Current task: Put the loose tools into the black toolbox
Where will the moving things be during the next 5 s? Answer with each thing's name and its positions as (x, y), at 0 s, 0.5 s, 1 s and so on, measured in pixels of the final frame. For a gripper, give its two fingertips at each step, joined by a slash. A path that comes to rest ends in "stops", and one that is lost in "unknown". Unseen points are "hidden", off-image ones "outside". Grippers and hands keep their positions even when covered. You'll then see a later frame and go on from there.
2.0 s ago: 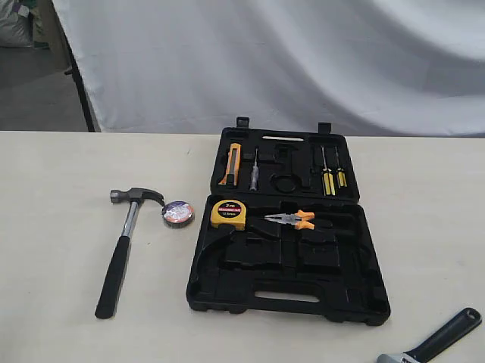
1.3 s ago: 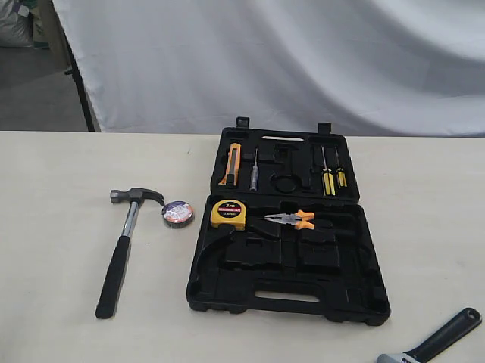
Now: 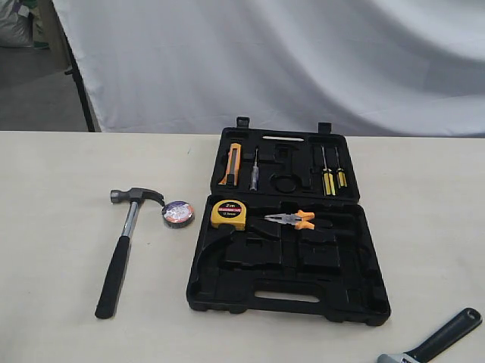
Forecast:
roll of electrical tape: (177, 214) (177, 214) (177, 214) (179, 214) (181, 213) (190, 201) (233, 138) (286, 179) stops
robot's right gripper: outside (346, 171)/(409, 167) (208, 176)/(262, 155) (161, 202)/(202, 176) (165, 225)/(196, 200) (170, 215)/(193, 197) (213, 144)/(240, 130) (268, 184)/(293, 175) (265, 180)/(290, 172) (274, 184)/(300, 177) (264, 179)/(294, 174)

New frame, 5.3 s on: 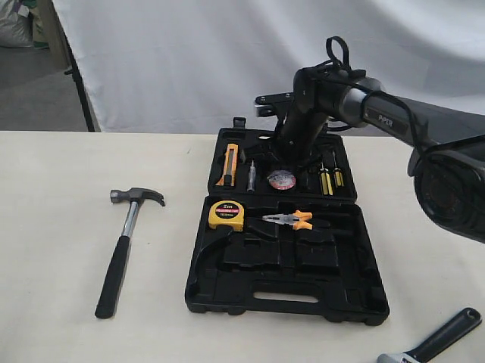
black-handled adjustable wrench: (430, 344) (430, 344) (430, 344) (430, 344) (430, 344) (430, 344) (430, 344) (430, 344) (429, 344) (428, 344) (426, 354)
robot's right gripper: (261, 177)/(295, 171) (284, 162)/(285, 162) (284, 182)/(284, 182) (295, 127)/(295, 127) (351, 126)/(351, 126) (460, 300)/(460, 300) (448, 347)/(462, 335) (422, 357)/(442, 288) (433, 355)/(422, 280) outside/(421, 311) outside/(420, 327)

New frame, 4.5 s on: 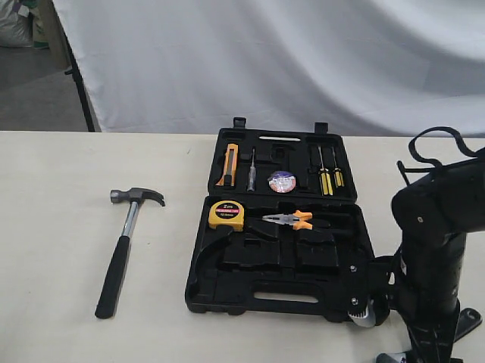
black-handled adjustable wrench: (428, 344) (426, 354) (415, 361) (370, 361) (325, 361) (289, 361) (288, 361) (286, 361) hidden hidden hidden
robot's right gripper: outside/(421, 311) outside/(420, 327) outside/(404, 361) outside outside outside outside/(285, 355) outside/(269, 343) outside outside outside/(241, 351)

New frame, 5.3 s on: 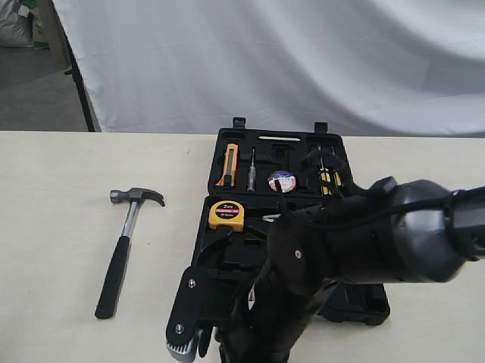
black-handled adjustable wrench: hidden hidden hidden hidden hidden hidden hidden (251, 361) (233, 361) stops
robot's right gripper: outside/(236, 352) outside outside outside outside outside/(210, 356) outside outside/(203, 350) (208, 317)/(208, 316) (212, 342)/(214, 339) outside/(199, 301)

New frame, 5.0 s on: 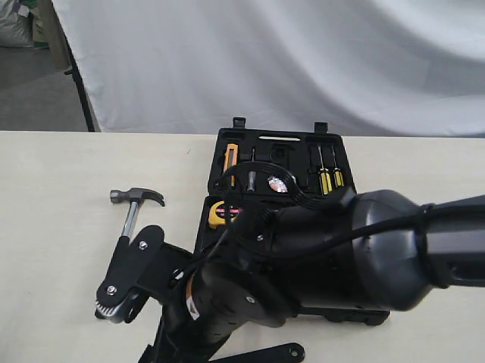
black-handled adjustable wrench: (229, 361) (229, 361) (230, 361) hidden hidden hidden (263, 345) (285, 302) (303, 261) (302, 247) (302, 242)
robot's right gripper: outside/(199, 301) outside/(203, 341) outside/(196, 360) outside outside/(202, 348) outside outside/(202, 360) (216, 336)/(233, 294) (262, 247)/(278, 222) (258, 249)/(273, 225) (258, 249)/(273, 225)

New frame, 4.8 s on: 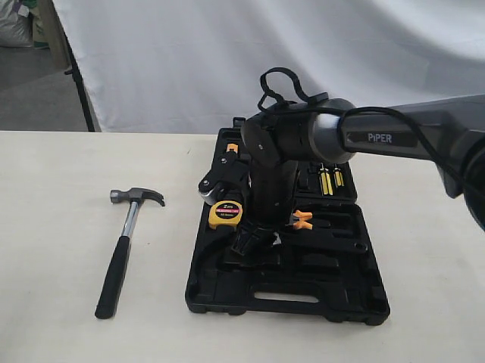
robot's right gripper: (258, 249)/(273, 225) (258, 248)/(273, 225) (256, 246)/(271, 223) (257, 249)/(274, 224) (247, 233)/(275, 196) (270, 219)/(270, 219) (256, 236)/(256, 236) (256, 225)/(256, 224) (265, 226)/(265, 226) (309, 221)/(309, 221) (314, 252)/(314, 252)

